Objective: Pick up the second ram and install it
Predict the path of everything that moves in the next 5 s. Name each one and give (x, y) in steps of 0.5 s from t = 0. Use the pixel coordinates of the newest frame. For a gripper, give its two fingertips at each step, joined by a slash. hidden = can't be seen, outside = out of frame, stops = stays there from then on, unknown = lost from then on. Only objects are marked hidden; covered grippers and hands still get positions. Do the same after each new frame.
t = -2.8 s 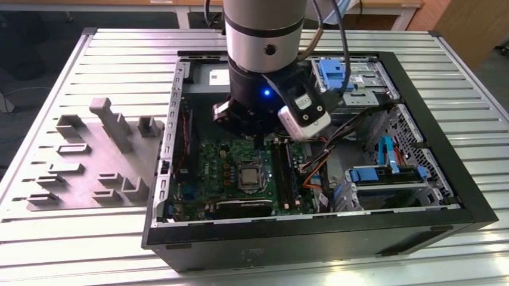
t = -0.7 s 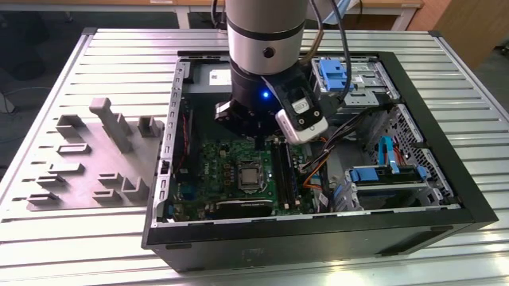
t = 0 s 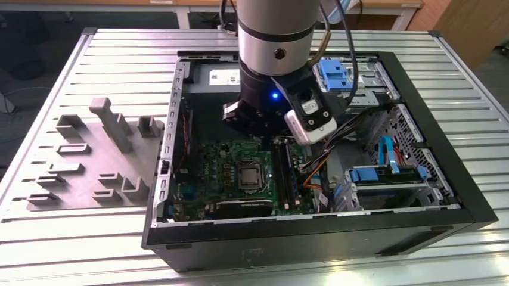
blue RAM stick: (266, 150) (275, 152) (284, 153) (288, 155) (291, 156) (290, 159) (290, 161) (289, 163) (289, 164) stops
gripper: (266, 148)/(265, 148) (274, 148)/(273, 148) (283, 148)/(282, 148) (289, 148)/(288, 148) (289, 149)/(288, 149) (289, 152)/(288, 152) (288, 155)/(287, 155) (287, 157)/(286, 157) (287, 159)/(286, 159) (286, 161)/(285, 161) (286, 163)/(285, 163)

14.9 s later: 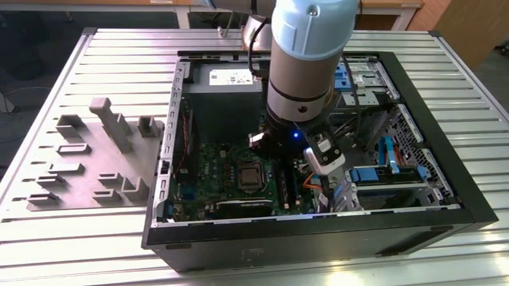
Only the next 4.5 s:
gripper: (284, 166)/(279, 166) (285, 162)/(280, 162) (286, 159)/(281, 159) (286, 159)/(281, 159) (283, 159)/(283, 159) (283, 159)/(283, 159) (283, 159)/(283, 159) (283, 159)/(283, 159) (283, 156)/(283, 156) (282, 151)/(282, 151)

